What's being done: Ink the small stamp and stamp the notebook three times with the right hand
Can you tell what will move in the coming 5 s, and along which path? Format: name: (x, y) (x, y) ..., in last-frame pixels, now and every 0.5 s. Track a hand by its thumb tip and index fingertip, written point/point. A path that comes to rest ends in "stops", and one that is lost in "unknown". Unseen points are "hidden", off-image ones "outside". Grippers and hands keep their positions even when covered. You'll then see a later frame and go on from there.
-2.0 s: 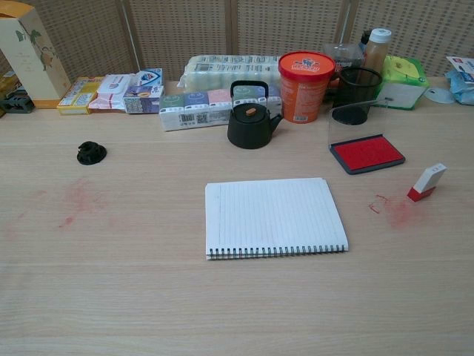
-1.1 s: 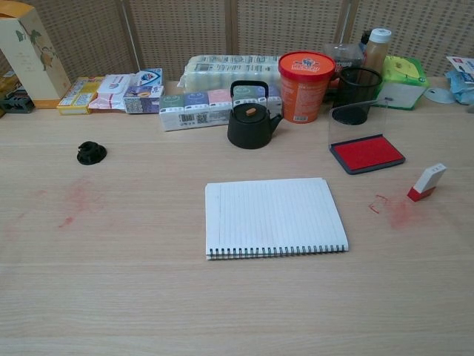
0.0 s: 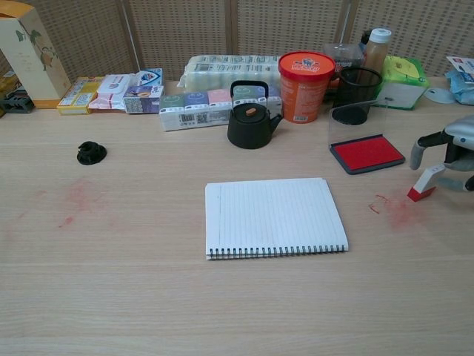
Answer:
small white and red stamp: (427, 182) (426, 182) (425, 182) (426, 182) (421, 170) (399, 148) (371, 138) (358, 140) (359, 142) (356, 129) (330, 128)
right robot hand: (437, 181)/(414, 167) (437, 177)/(424, 170) (433, 178)/(422, 172) (433, 178)/(422, 172) (430, 166)/(418, 159) (408, 143)/(396, 138) (378, 135)/(367, 128) (363, 137)/(353, 131) (364, 139)/(354, 133) (363, 127)/(352, 120) (337, 126)/(325, 119)

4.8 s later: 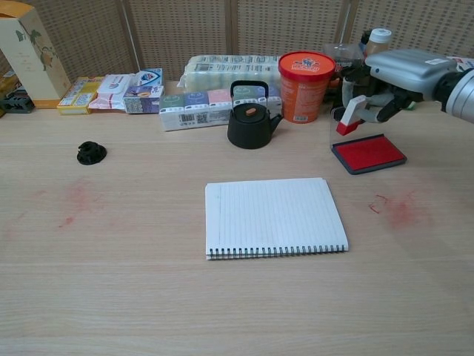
small white and red stamp: (352, 115) (304, 144) (290, 166) (260, 179) (248, 179) (247, 183) (247, 184) (249, 177) (257, 142) (270, 159) (277, 175)
right robot hand: (358, 113)/(347, 106) (312, 141)/(300, 133) (295, 164)/(286, 156) (263, 175)/(253, 167) (251, 175)/(241, 167) (249, 182)/(239, 173) (248, 184)/(239, 175) (250, 175)/(241, 166) (260, 141)/(249, 132) (273, 157)/(263, 148) (280, 174)/(269, 165)

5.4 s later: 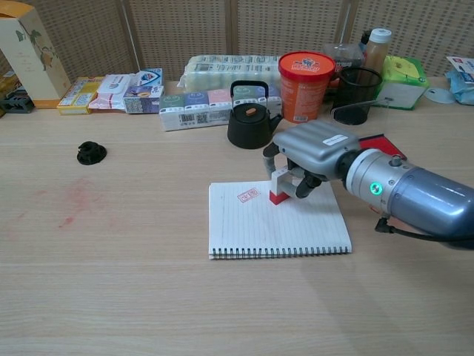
small white and red stamp: (281, 185) (281, 185) (283, 185) (292, 169) (304, 148) (311, 169) (306, 180) (308, 189) (308, 189) (309, 178) (309, 119)
right robot hand: (283, 185)/(273, 177) (284, 185)/(274, 176) (286, 185)/(276, 177) (296, 168)/(285, 159) (308, 145)/(297, 137) (315, 167)/(305, 158) (310, 178)/(299, 170) (312, 187)/(301, 178) (312, 189)/(301, 180) (314, 178)/(303, 169) (315, 118)/(301, 108)

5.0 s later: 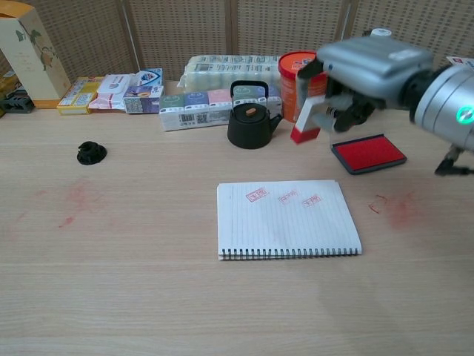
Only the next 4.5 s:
small white and red stamp: (309, 119) (353, 104) (424, 150) (433, 165) (434, 171) (435, 174) (437, 176) stops
right robot hand: (315, 118)/(301, 108) (358, 102)/(347, 93) (430, 148)/(420, 140) (440, 163)/(430, 155) (441, 169)/(431, 161) (441, 172)/(431, 163) (443, 174)/(430, 164) (446, 173)/(426, 158) (446, 165)/(422, 145) outside

